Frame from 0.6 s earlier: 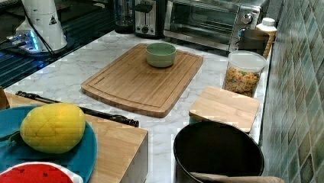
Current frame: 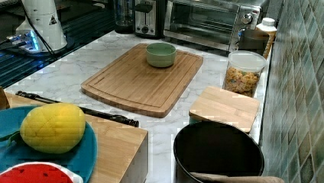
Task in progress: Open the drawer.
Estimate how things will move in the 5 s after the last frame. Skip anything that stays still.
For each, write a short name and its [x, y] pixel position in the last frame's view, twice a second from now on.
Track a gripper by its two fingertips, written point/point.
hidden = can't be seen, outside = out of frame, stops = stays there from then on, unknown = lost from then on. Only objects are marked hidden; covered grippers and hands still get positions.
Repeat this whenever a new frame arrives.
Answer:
wooden drawer with black handle: [40, 145] [40, 145] [40, 145] [40, 145] [40, 145] [40, 145] [40, 145] [40, 145] [40, 145] [44, 141] [47, 138]
black robot gripper: outside outside [143, 14]/[151, 7] [136, 23]/[145, 14] [125, 38]/[134, 26] [97, 62]/[111, 47] [70, 87]/[89, 68] [57, 102]/[82, 83] [54, 110]/[84, 94] [64, 110]/[94, 93] [74, 109]/[103, 93]

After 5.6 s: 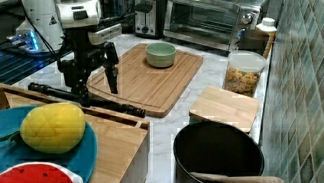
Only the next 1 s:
wooden drawer with black handle: [52, 134] [78, 110] [93, 94]
black robot gripper: [86, 108]/[114, 93] [108, 86]/[132, 74] [121, 72]/[143, 63]

